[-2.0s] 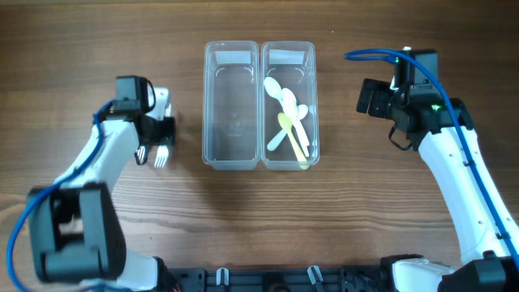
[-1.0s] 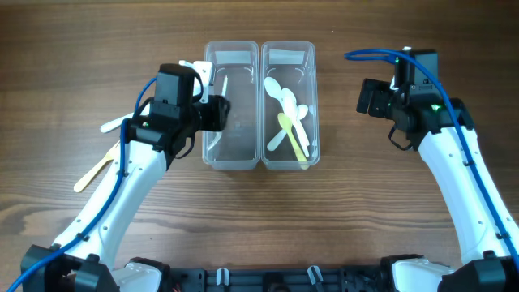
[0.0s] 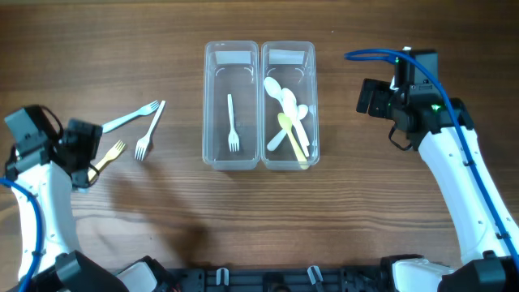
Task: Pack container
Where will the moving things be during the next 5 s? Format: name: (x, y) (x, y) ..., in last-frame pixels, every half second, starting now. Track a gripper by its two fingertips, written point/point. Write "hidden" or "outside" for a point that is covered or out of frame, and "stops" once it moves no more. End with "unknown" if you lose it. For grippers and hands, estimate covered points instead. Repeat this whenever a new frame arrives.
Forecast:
white plastic fork: (233, 125) (233, 125) (233, 125) (233, 125) (233, 125) (233, 125) (233, 125) (233, 126) (235, 135) stops
yellow plastic fork: (101, 165) (101, 165) (101, 165) (101, 165) (101, 165) (100, 157) (101, 118) (201, 88) (240, 107) (234, 106) (234, 106)
robot's left gripper: (87, 175)/(97, 135) (96, 189)/(88, 150) (114, 185)/(102, 153) (110, 174)/(93, 146) (106, 165)/(105, 164) (113, 165)/(113, 165) (106, 109)/(106, 108) (207, 91)/(208, 91) (200, 89)/(231, 92) (131, 122)/(167, 107) (124, 117)/(164, 123)

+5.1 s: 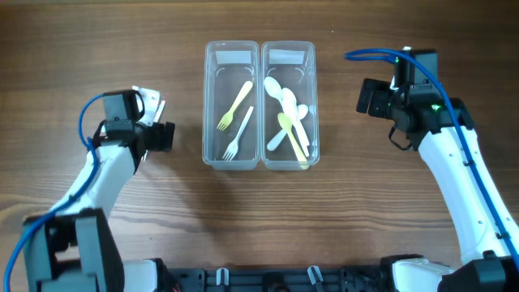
white plastic fork: (150, 133) (150, 133) (151, 133) (151, 132) (150, 132) (150, 131) (150, 130) (173, 108) (212, 99) (233, 113) (237, 116)
robot's left gripper: (129, 122)/(166, 130) (135, 122)/(165, 132) (139, 119)/(168, 129) (154, 123)/(154, 123) (145, 94)/(161, 100) (146, 130)/(161, 134) (153, 132)/(153, 132) (173, 107)/(173, 107) (214, 103)/(214, 103) (215, 100)/(245, 113) (116, 117)/(146, 89)

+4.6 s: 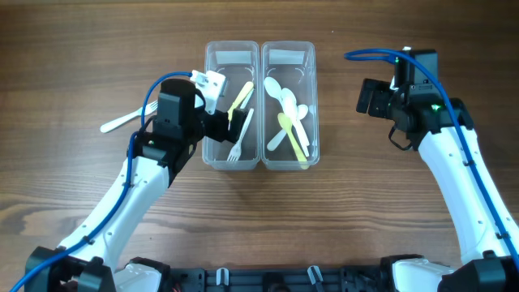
light blue plastic fork: (131, 117) (131, 117) (131, 117) (132, 117) (135, 118) (141, 120) (147, 121) (147, 121) (148, 121) (152, 123) (153, 98)
robot's left gripper: (212, 97)/(247, 111) (100, 123)/(126, 90) (73, 122)/(86, 92) (86, 127)/(102, 107) (98, 134)/(102, 129) (127, 139)/(127, 139) (127, 135)/(127, 135) (138, 101)/(164, 100) (144, 116)/(165, 119) (153, 125)/(154, 126) (154, 95)/(154, 95)

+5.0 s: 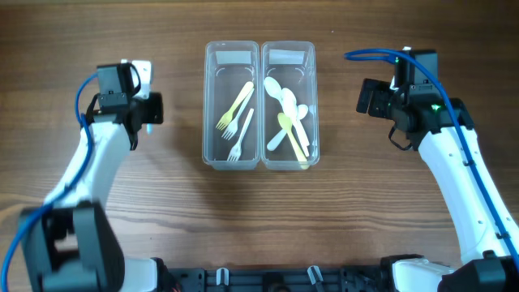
white plastic fork: (240, 138) (240, 138) (246, 137) (251, 136) stops
light blue plastic fork: (149, 99) (202, 78) (226, 100) (244, 122) stops
robot's left gripper: (152, 99)/(152, 99) (206, 83)/(206, 83) (213, 83)/(251, 93) (120, 61)/(166, 55) (111, 63)/(156, 55) stops
robot's right gripper: (367, 93)/(410, 101) (367, 93)/(410, 101) (367, 93)/(410, 101) (367, 93)/(410, 101) (367, 93)/(410, 101) (378, 84)/(424, 94) (508, 151)/outside (512, 154)/outside (438, 140)/(428, 158) (432, 149)/(400, 165) (424, 147)/(419, 170)

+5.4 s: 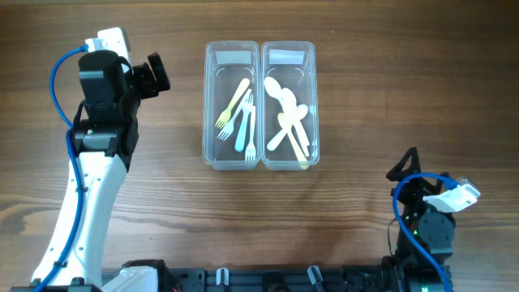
robot's left gripper: (111, 63)/(156, 56) (111, 63)/(156, 56) (111, 63)/(156, 56) (111, 63)/(156, 56) (111, 63)/(156, 56) (107, 95)/(154, 87) (25, 183)/(94, 166) (101, 168)/(153, 165) (139, 162)/(182, 165) (137, 159)/(180, 161) (136, 160)/(180, 161)
robot's right gripper: (413, 149)/(443, 172) (379, 156)/(426, 156) (360, 163)/(405, 150) stops

